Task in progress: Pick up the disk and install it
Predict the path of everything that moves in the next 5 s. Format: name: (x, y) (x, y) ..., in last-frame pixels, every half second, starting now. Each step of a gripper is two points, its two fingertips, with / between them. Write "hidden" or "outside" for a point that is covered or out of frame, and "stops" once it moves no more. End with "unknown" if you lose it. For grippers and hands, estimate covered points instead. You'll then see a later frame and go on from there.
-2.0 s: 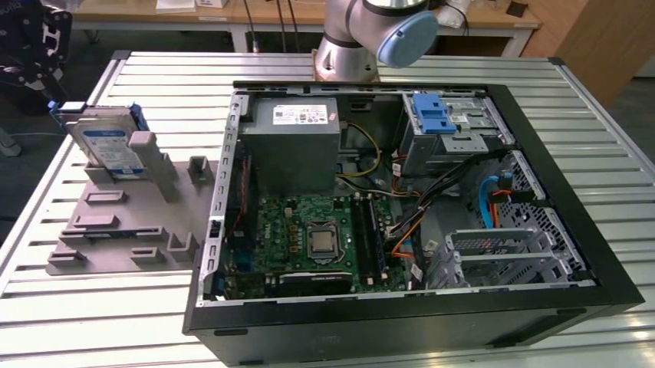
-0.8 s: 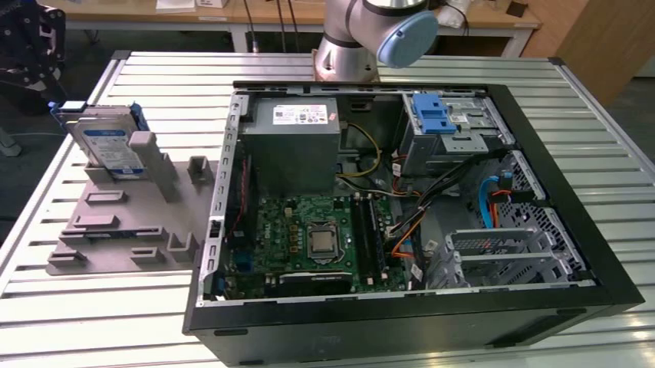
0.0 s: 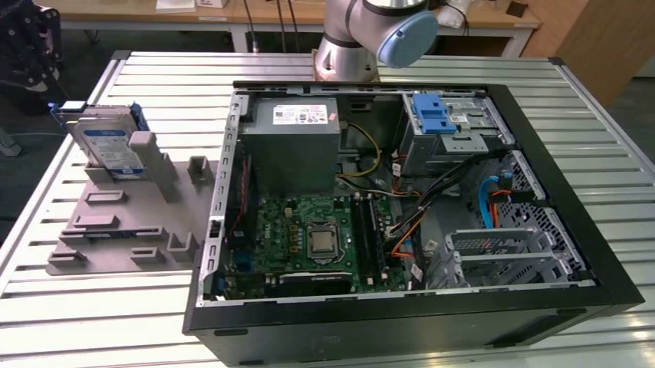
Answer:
gripper: (59, 99)/(59, 100) (58, 100)/(58, 100) (59, 99)/(58, 100) (62, 97)/(56, 105) (65, 92)/(55, 111) (71, 88)/(59, 111) (75, 92)/(62, 115) (77, 93)/(63, 117) (77, 93)/(63, 117) (78, 93)/(63, 119) (80, 95)/(65, 122)

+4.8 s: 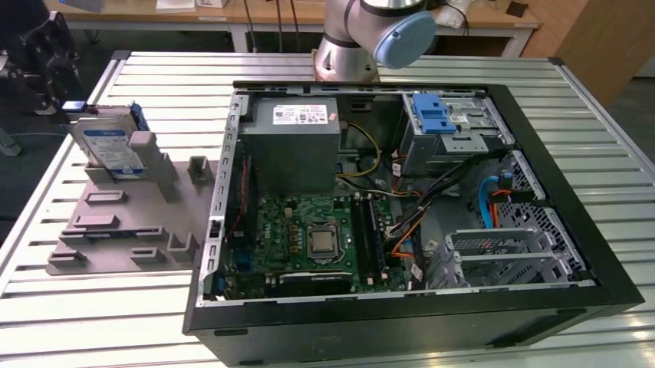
gripper: (80, 95)/(64, 121) (79, 97)/(64, 123) (81, 98)/(66, 124) (83, 100)/(69, 126) (85, 103)/(71, 129) (85, 108)/(74, 127) (86, 109)/(75, 129) stops

